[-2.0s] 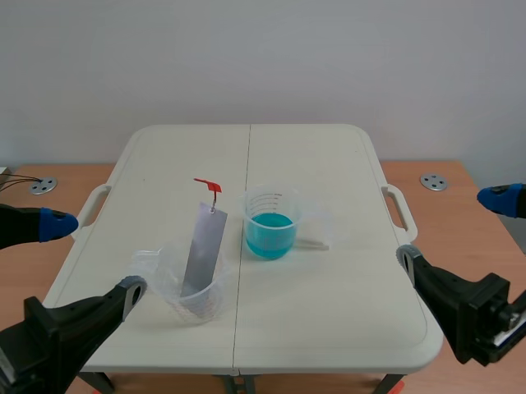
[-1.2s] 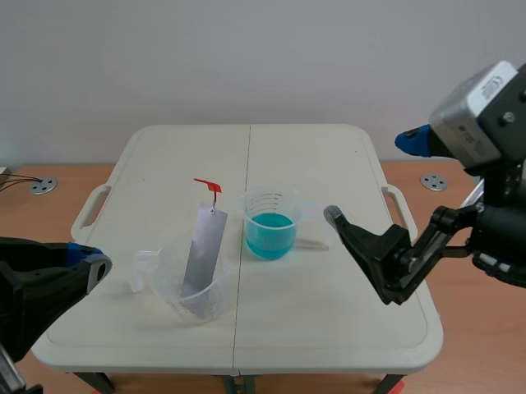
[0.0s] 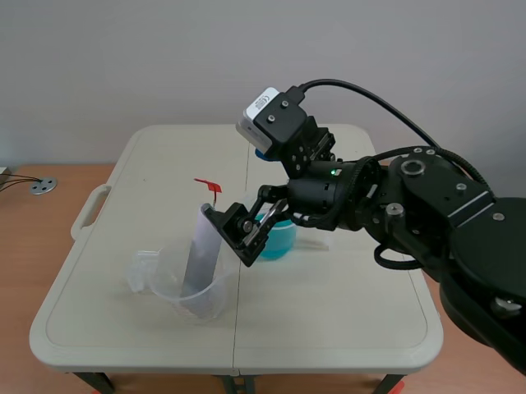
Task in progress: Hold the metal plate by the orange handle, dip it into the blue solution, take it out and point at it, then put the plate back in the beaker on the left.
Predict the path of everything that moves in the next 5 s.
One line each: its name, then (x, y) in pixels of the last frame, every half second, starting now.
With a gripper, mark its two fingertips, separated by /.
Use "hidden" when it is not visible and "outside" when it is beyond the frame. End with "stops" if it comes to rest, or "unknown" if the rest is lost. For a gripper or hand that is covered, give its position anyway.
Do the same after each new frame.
metal plate with orange handle: (204, 252) (204, 252) (204, 252) (203, 254) (198, 257) (190, 254) (182, 250) (168, 241) (177, 213) (200, 174) (238, 144)
robot's right gripper: (213, 204)/(264, 154) (190, 213)/(238, 162) (174, 218)/(215, 173) (178, 210)/(208, 181) (187, 201)/(202, 189) (193, 192)/(193, 191) (169, 200)/(169, 200) (149, 187)/(149, 186) (148, 147)/(149, 147) (180, 95)/(180, 94) (231, 60)/(231, 60)

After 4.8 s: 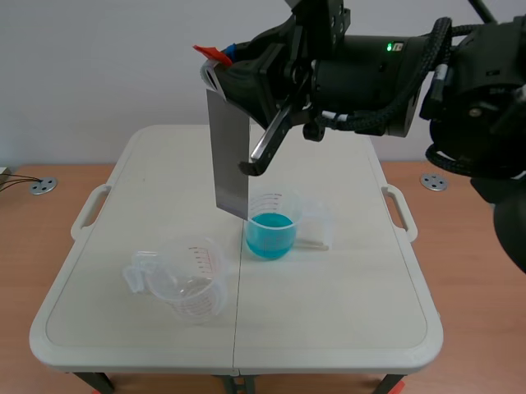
metal plate with orange handle: (230, 151) (249, 134) (263, 124) (271, 126) (279, 129) (279, 129) (279, 129) (279, 129) (278, 131) (273, 143) (278, 160)
robot's left gripper: outside outside (39, 244)/(39, 244) (154, 211)/(154, 211) (210, 202)/(210, 202) (249, 186)/(249, 186) (253, 178)/(253, 178) (249, 177)/(249, 177) (151, 211)/(151, 211) outside outside
robot's right gripper: (215, 70)/(215, 69) (241, 39)/(241, 39) (260, 47)/(260, 46) (270, 54)/(270, 54) (270, 54)/(270, 53) (270, 54)/(270, 53) (270, 54)/(270, 53) (270, 54)/(270, 53) (269, 54)/(270, 53) (259, 69)/(259, 69) (273, 97)/(273, 97)

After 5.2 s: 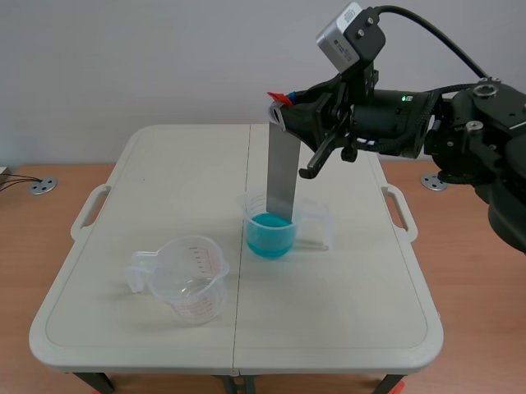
metal plate with orange handle: (283, 168) (278, 191) (278, 200) (279, 201) (279, 201) (279, 201) (280, 199) (283, 197) (284, 190) (284, 172) (282, 150)
robot's right gripper: (279, 107)/(279, 107) (275, 139)/(276, 139) (273, 154)/(273, 154) (275, 156)/(275, 156) (275, 156)/(275, 156) (275, 156)/(275, 156) (275, 155)/(275, 154) (273, 157)/(273, 157) (285, 140)/(285, 140) (283, 106)/(283, 106) (277, 79)/(277, 79)

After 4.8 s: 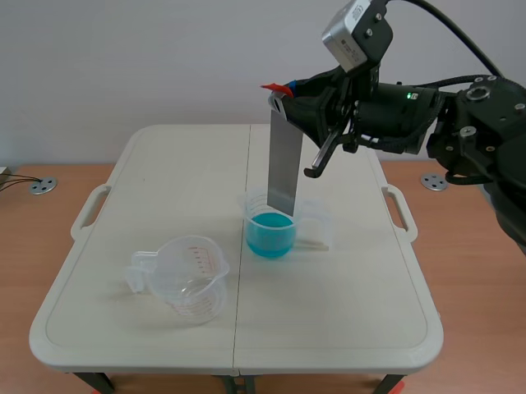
metal plate with orange handle: (284, 159) (278, 137) (267, 120) (269, 123) (270, 124) (270, 124) (270, 124) (270, 124) (270, 124) (251, 128) (228, 132)
robot's left gripper: outside outside outside (39, 185)/(39, 185) (195, 205)/(195, 205) (234, 187)/(234, 187) (229, 178)/(229, 178) (203, 164)/(203, 164) outside outside outside
robot's right gripper: (279, 94)/(279, 93) (270, 63)/(270, 63) (261, 38)/(261, 38) (261, 41)/(262, 41) (262, 43)/(262, 43) (262, 43)/(262, 43) (262, 43)/(262, 43) (262, 43)/(262, 43) (262, 43)/(262, 43) (253, 22)/(254, 22) (210, 44)/(210, 43)

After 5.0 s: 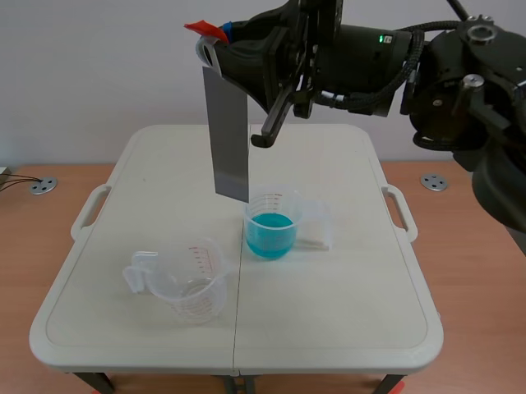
metal plate with orange handle: (228, 132) (191, 158) (154, 179) (152, 199) (154, 217) (164, 233) (178, 250) (174, 245) (168, 245) (156, 262) (155, 262)
robot's right gripper: (210, 44)/(210, 43) (165, 71)/(165, 71) (118, 93)/(118, 93) (114, 104)/(114, 103) (118, 136)/(119, 135) (143, 163)/(143, 163) (156, 197)/(156, 196) (157, 208)/(157, 207) (148, 197)/(175, 170) (151, 202)/(186, 166) (163, 180)/(210, 140)

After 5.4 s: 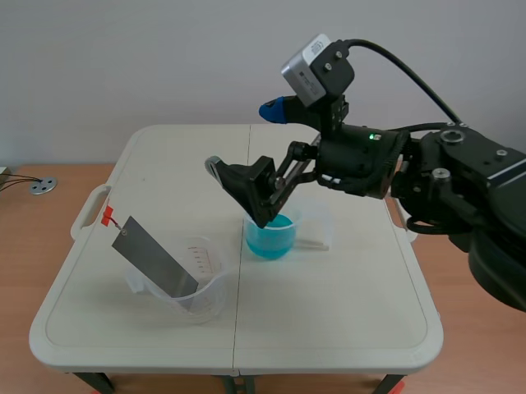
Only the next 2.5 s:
robot's left gripper: outside outside outside outside/(8, 306) outside/(14, 312) outside/(14, 312)
robot's right gripper: (218, 158)/(267, 113) (296, 192)/(351, 137) (355, 237)/(415, 183) (402, 264)/(468, 215) stops

